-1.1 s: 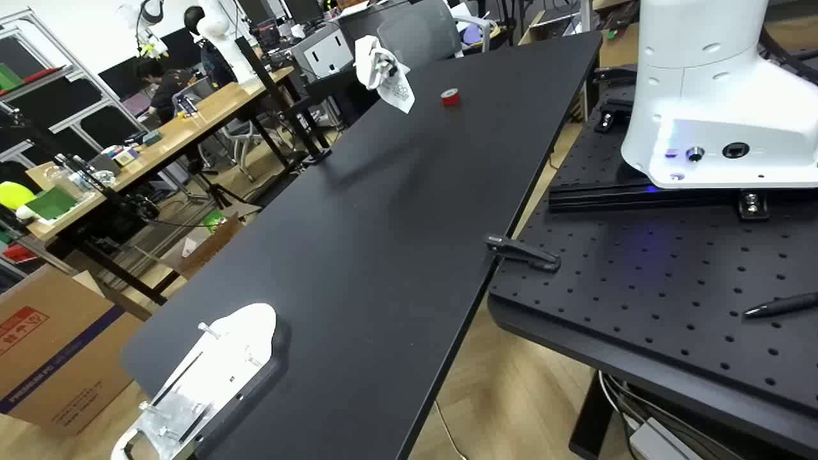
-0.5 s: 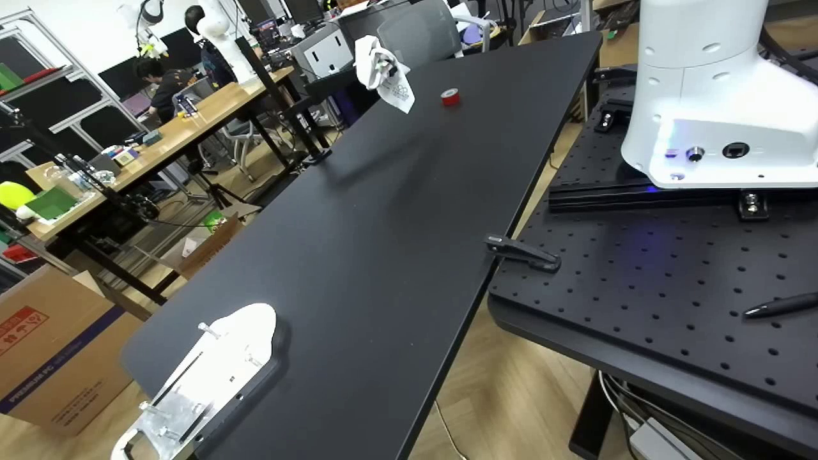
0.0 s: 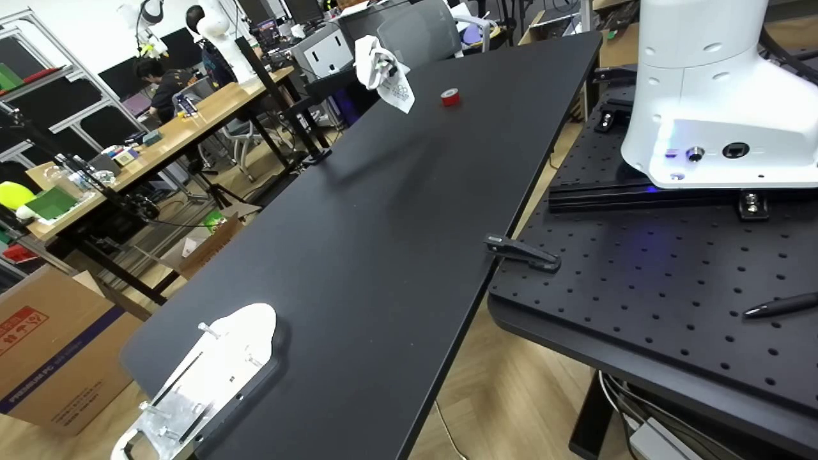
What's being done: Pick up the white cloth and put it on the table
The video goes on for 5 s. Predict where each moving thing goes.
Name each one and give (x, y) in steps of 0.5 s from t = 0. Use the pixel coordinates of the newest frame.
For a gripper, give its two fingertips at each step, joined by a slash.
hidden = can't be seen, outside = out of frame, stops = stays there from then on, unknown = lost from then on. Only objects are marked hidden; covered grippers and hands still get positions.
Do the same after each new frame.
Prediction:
white cloth: (383, 73) (383, 73) (383, 73) (383, 73) (383, 73) (385, 75) (387, 72) (398, 85) (410, 107) (411, 120) (398, 141)
black robot gripper: outside outside outside (360, 32)/(378, 14) (364, 47)/(380, 33) (370, 46)/(376, 41) (377, 50)/(382, 47) (382, 56)/(387, 53) (390, 69)/(395, 66) (391, 84)/(396, 81) (380, 106)/(385, 104)

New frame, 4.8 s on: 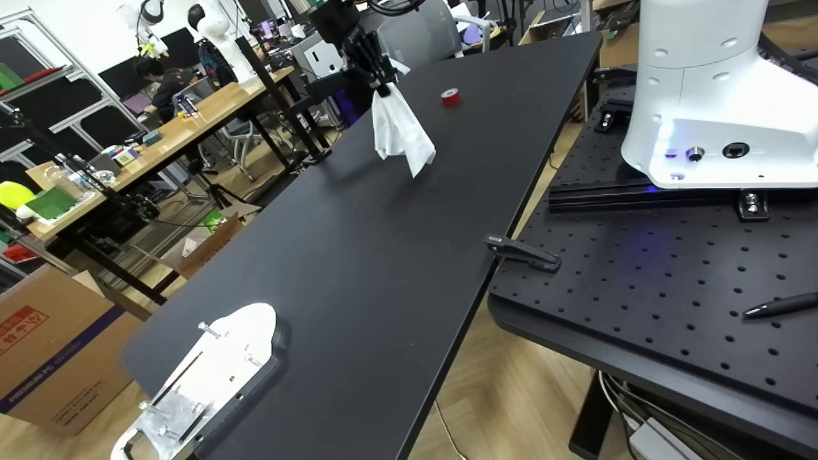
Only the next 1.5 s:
white cloth: (400, 130) (395, 157) (394, 167) (394, 172)
black robot gripper: (382, 95)/(387, 92) (377, 123)/(382, 121) (372, 133)/(377, 131) (368, 139)/(373, 137)

